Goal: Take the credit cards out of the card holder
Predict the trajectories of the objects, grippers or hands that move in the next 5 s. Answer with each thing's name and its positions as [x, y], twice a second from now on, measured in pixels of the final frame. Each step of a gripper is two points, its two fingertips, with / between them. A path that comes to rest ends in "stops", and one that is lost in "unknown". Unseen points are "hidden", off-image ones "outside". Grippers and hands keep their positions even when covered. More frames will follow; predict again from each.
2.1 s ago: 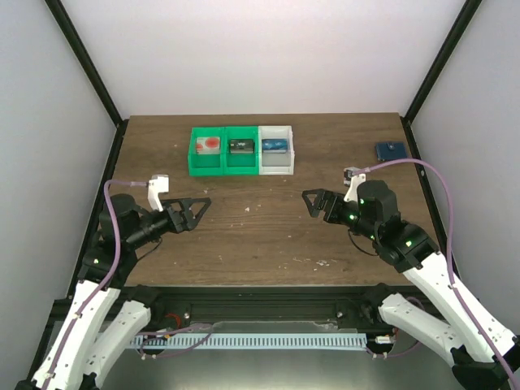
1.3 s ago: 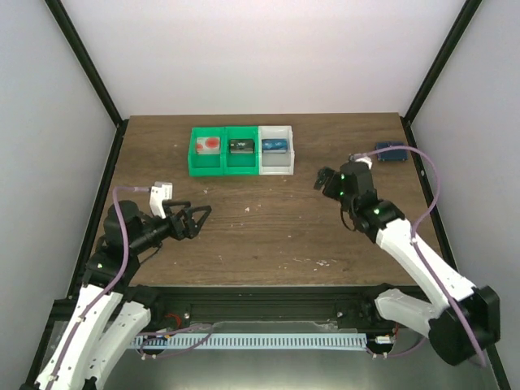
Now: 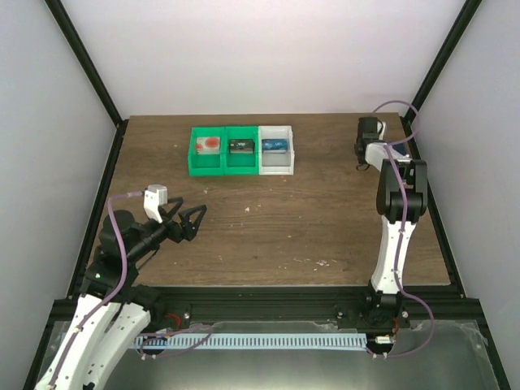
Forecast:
blue card holder: [391, 151] [391, 151] [391, 151] [389, 152] hidden [287, 227] [267, 248] stops
robot's left gripper: [185, 197]/[208, 206] [183, 197]/[206, 206] [182, 197]/[205, 205] [181, 197]/[205, 205] [184, 198]/[207, 204] [198, 201]/[215, 203] [216, 221]/[225, 219] [226, 234]/[232, 232] [247, 244]/[249, 244] [254, 254]/[255, 254] [256, 261]/[256, 261]
robot's right gripper: [387, 150]/[395, 153] [388, 151]/[395, 153] [392, 152]/[392, 152] [382, 157]/[382, 157] [337, 179]/[337, 179] [292, 224]/[292, 224] [267, 247]/[272, 246] [276, 240]/[285, 242] [288, 247]/[295, 253] [281, 242]/[288, 250] [282, 242]/[284, 245]

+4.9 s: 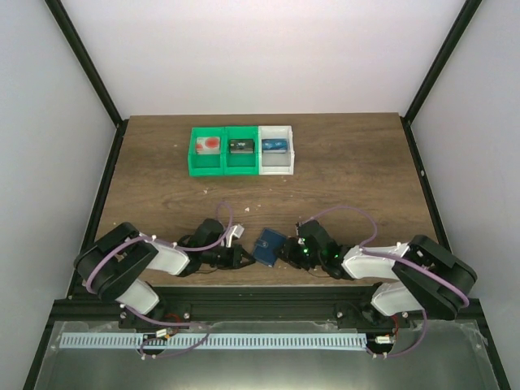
robot's left gripper: [256, 261]/[256, 261] [254, 251]/[259, 251] [254, 248]/[262, 248] [255, 252]/[262, 252] [256, 251]/[256, 251] [254, 248]/[254, 248] [250, 248]/[250, 248] [255, 246]/[255, 246] [255, 245]/[255, 245] [254, 246]/[254, 246] [249, 248]/[249, 248]
robot's right gripper: [281, 242]/[285, 246] [282, 240]/[283, 240] [277, 242]/[278, 242] [272, 245]/[272, 245] [270, 245]/[271, 245] [272, 243]/[273, 243] [279, 245]/[280, 246] [278, 244]/[287, 248] [267, 240]/[282, 247] [280, 240]/[292, 245] [297, 241]/[302, 243]

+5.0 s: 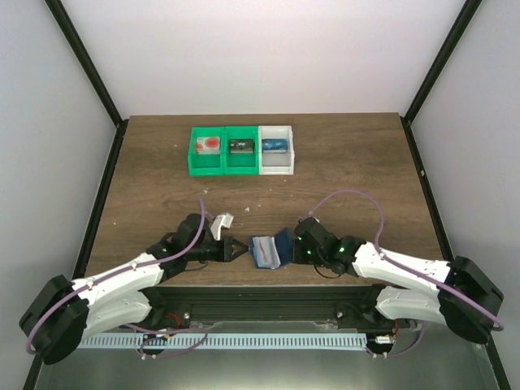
blue card holder: [271, 249] [272, 251] [271, 253] [267, 256] [263, 258] stops
white card with red circles: [263, 252] [262, 253] [260, 255] [255, 259] stops
robot's left gripper: [249, 248]/[249, 248] [245, 251]/[246, 251] [242, 250]/[252, 250] [248, 242]/[260, 241] [249, 249]/[262, 247] [250, 253]/[262, 249] [254, 255]/[266, 250] [266, 252]/[278, 248] [273, 246]/[284, 242] [277, 245]/[288, 241] [273, 238]/[283, 234]
robot's right gripper: [297, 240]/[302, 243] [303, 245]/[303, 246] [302, 247]/[302, 248] [296, 250]/[297, 250] [293, 250]/[293, 251] [293, 251]/[293, 251] [292, 251]/[293, 251] [290, 251]/[294, 253] [293, 246]/[299, 249] [281, 249]/[281, 249] [283, 255]/[283, 255]

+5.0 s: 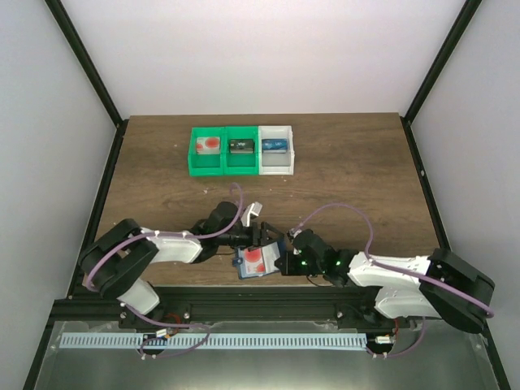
white card with red circles: [253, 259] [253, 259] [253, 258] [253, 258] [253, 258] [253, 258] [257, 258] [266, 257] [273, 249] [271, 243] [265, 239]
robot's left gripper: [275, 239]/[285, 236] [251, 247]/[256, 246] [245, 257]/[246, 257] [244, 259]/[244, 259] [244, 259]/[245, 259] [245, 259]/[245, 259] [245, 259]/[245, 259] [245, 259]/[245, 259] [242, 255]/[252, 255] [252, 250]/[260, 247] [262, 247]/[263, 247]
robot's right gripper: [281, 254]/[281, 254] [285, 257]/[285, 257] [273, 248]/[275, 249] [269, 249]/[272, 251] [265, 248]/[268, 250] [266, 248]/[267, 249] [271, 249]/[271, 249] [280, 248]/[280, 248] [288, 239]/[288, 239] [286, 234]/[286, 234] [281, 229]/[281, 229]

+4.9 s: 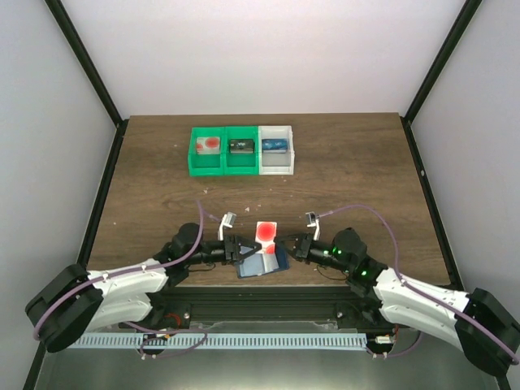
white card with red circles: [266, 237] [263, 248] [263, 263] [263, 266] [261, 249] [260, 215] [267, 197] [259, 190] [241, 178] [210, 158] [205, 142]
robot's left gripper: [261, 248]/[263, 247] [259, 256]/[259, 256] [256, 270]/[256, 270] [255, 275]/[255, 275] [245, 238]/[248, 244] [247, 220]/[250, 218] [253, 209]/[253, 208] [257, 205]/[257, 205] [238, 191]/[238, 191] [199, 160]/[199, 160] [198, 143]/[198, 143]
robot's right gripper: [281, 229]/[281, 229] [282, 226]/[286, 229] [277, 233]/[285, 233] [270, 249]/[273, 248] [273, 233]/[273, 233] [281, 198]/[281, 198] [289, 189]/[289, 189] [288, 190]/[288, 190] [295, 188]/[291, 203] [303, 201]/[303, 216] [306, 201]/[310, 215]

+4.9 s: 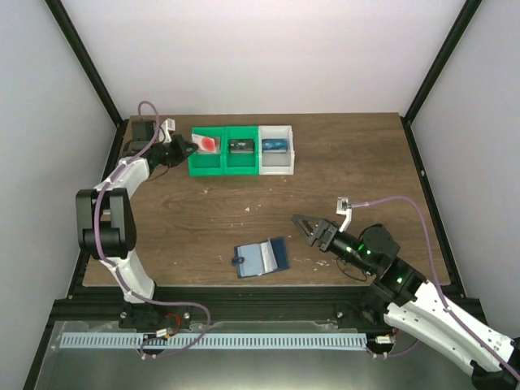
white card with red circles: [205, 144] [205, 133] [206, 138] [208, 138] [210, 138] [210, 139] [210, 140] stops
robot's left gripper: [197, 145]/[197, 145] [198, 134]/[198, 134] [199, 138]/[199, 138] [204, 134]/[204, 134] [203, 134]/[204, 133] [201, 130]/[203, 128] [211, 124]/[211, 124] [207, 132]/[207, 132] [205, 134]/[209, 131] [189, 148]/[208, 138] [198, 191]/[215, 186]
robot's right gripper: [306, 201]/[310, 215] [304, 202]/[310, 216] [306, 200]/[311, 215] [304, 200]/[311, 215] [306, 199]/[313, 214] [309, 199]/[316, 214] [310, 199]/[318, 214] [311, 195]/[319, 210] [311, 197]/[319, 212] [300, 209]/[313, 224] [281, 224]/[295, 237]

